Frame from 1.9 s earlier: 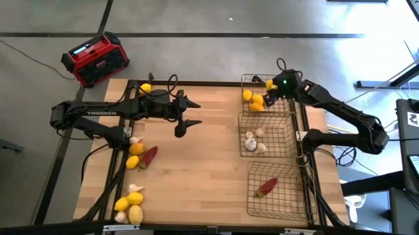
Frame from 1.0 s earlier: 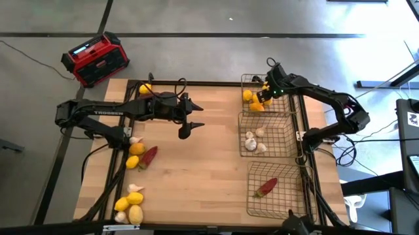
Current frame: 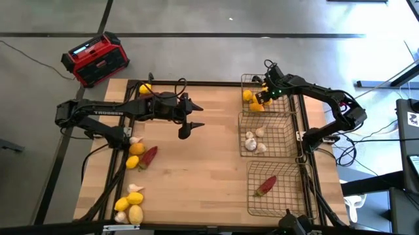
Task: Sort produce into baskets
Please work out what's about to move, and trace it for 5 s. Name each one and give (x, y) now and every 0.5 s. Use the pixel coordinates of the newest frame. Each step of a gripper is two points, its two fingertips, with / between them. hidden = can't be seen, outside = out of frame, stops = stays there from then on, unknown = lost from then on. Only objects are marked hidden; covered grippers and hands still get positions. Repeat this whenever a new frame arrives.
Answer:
robot's left gripper: (203, 111)/(204, 124) (203, 111)/(204, 124) (203, 111)/(204, 124) (201, 113)/(202, 126) (176, 96)/(183, 108) (155, 85)/(165, 93) (145, 83)/(156, 91) (146, 86)/(156, 93) (144, 83)/(154, 91) (139, 83)/(146, 92) (142, 87)/(150, 95)
robot's right gripper: (263, 98)/(269, 95) (262, 97)/(271, 94) (264, 93)/(273, 89) (255, 97)/(262, 91) (244, 110)/(249, 100) (242, 114)/(248, 103) (242, 114)/(248, 103) (242, 114)/(248, 103) (240, 113)/(245, 102) (237, 116)/(242, 105) (237, 116)/(242, 105)

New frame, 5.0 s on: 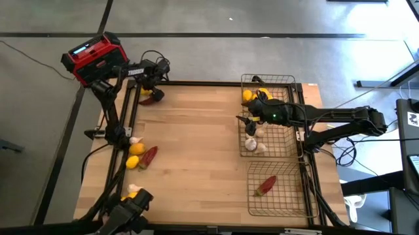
yellow lemon: (146, 90) (146, 91) (150, 87) (167, 81) (186, 91) (199, 105) (206, 114) (209, 114) (209, 116) (216, 110) (234, 104)
robot's left gripper: (142, 87)/(150, 95) (145, 90)/(151, 95) (149, 85)/(154, 91) (164, 80)/(169, 86) (187, 90)/(189, 98) (200, 104)/(200, 114) (209, 112)/(207, 122) (212, 112)/(211, 122) (212, 113)/(211, 123) (209, 110)/(209, 125) (206, 113)/(205, 128)
robot's right gripper: (237, 116)/(242, 105) (237, 116)/(242, 105) (237, 117)/(242, 106) (237, 117)/(241, 106) (233, 116)/(238, 105) (216, 118)/(218, 106) (211, 118)/(212, 105) (208, 121)/(209, 108) (208, 119)/(209, 111) (209, 117)/(210, 109) (235, 101)/(239, 94)

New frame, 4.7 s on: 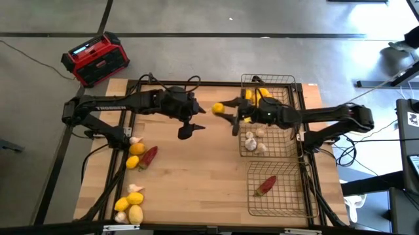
yellow lemon: (218, 108) (244, 101) (265, 96) hidden hidden (263, 103) (263, 104) (263, 106) stops
robot's left gripper: (205, 114)/(204, 128) (207, 113)/(206, 127) (207, 113)/(206, 128) (207, 114)/(206, 128) (208, 115)/(207, 129) (208, 117)/(207, 131) (208, 118)/(206, 132) (208, 118)/(206, 132) (204, 116)/(202, 130) (189, 106)/(189, 121) (188, 106)/(189, 120)
robot's right gripper: (216, 111)/(219, 103) (246, 99)/(251, 93) (260, 95)/(265, 90) (264, 97)/(269, 94) (261, 102)/(266, 99) (260, 104)/(265, 100) (260, 104)/(266, 100) (260, 103)/(268, 98) (254, 99)/(261, 93) (235, 109)/(240, 100) (224, 115)/(228, 105)

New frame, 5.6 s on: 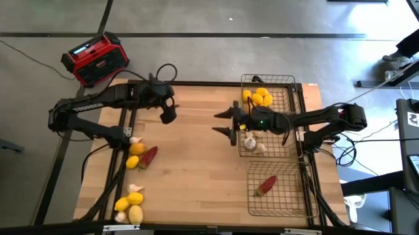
dark red chili pepper: hidden (151, 101) (151, 101) (151, 101) (152, 101) (155, 103) (169, 107) (185, 111) (201, 118) (212, 123) (216, 126)
robot's left gripper: (172, 93)/(179, 106) (161, 90)/(170, 100) (156, 91)/(165, 100) (150, 94)/(158, 104) (152, 98)/(158, 105) (158, 102)/(160, 106) (166, 98)/(169, 103) (184, 104)/(185, 109) (202, 116)/(202, 122) (214, 123)/(213, 129) (218, 125)/(217, 131)
robot's right gripper: (212, 128)/(214, 117) (209, 135)/(210, 123) (209, 137)/(209, 125) (209, 137)/(209, 126) (209, 137)/(209, 126) (209, 137)/(209, 126) (209, 137)/(209, 126) (209, 137)/(210, 125) (209, 135)/(210, 123) (209, 133)/(210, 122) (209, 131)/(210, 125)

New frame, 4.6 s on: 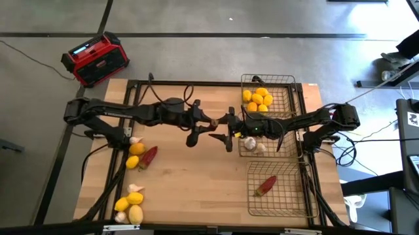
dark red chili pepper: (214, 124) (216, 126) (223, 126) (232, 130) (250, 149) (263, 167) (272, 173) (275, 176) (276, 176) (275, 181) (272, 186)
robot's left gripper: (215, 124)/(215, 130) (218, 125)/(217, 131) (208, 123)/(207, 134) (202, 121)/(201, 131) (202, 121)/(201, 131) (203, 120)/(202, 131) (203, 118)/(202, 128) (202, 111)/(202, 122) stops
robot's right gripper: (209, 133)/(210, 122) (209, 130)/(210, 126) (210, 130)/(211, 125) (228, 137)/(228, 132) (247, 157)/(247, 153) (262, 175)/(264, 172) (270, 181)/(271, 178) (275, 186)/(276, 182) (276, 183)/(278, 181) (277, 186)/(281, 180) (265, 173)/(266, 168)

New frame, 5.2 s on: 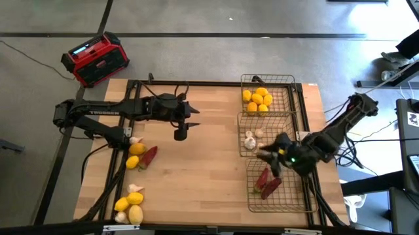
red chili pepper: (148, 157) (148, 157) (148, 157) (148, 157) (148, 156) (153, 147) (171, 132) (189, 125) (204, 123) (210, 123) (212, 123)
robot's left gripper: (200, 113)/(200, 124) (179, 130)/(180, 138) (152, 142)/(156, 150) (151, 146)/(154, 153) (155, 150)/(157, 154) (163, 144)/(164, 147) (179, 126)/(179, 130) (194, 118)/(195, 123) (209, 117)/(209, 122) (213, 118)/(214, 123) (211, 117)/(212, 127)
robot's right gripper: (257, 156)/(259, 150) (239, 129)/(243, 122) (233, 128)/(237, 120) (232, 128)/(236, 121) (232, 128)/(236, 120) (232, 128)/(235, 120) (229, 128)/(233, 120) (214, 134)/(219, 120) (205, 133)/(210, 120) (206, 126)/(208, 122) (208, 125)/(210, 120)

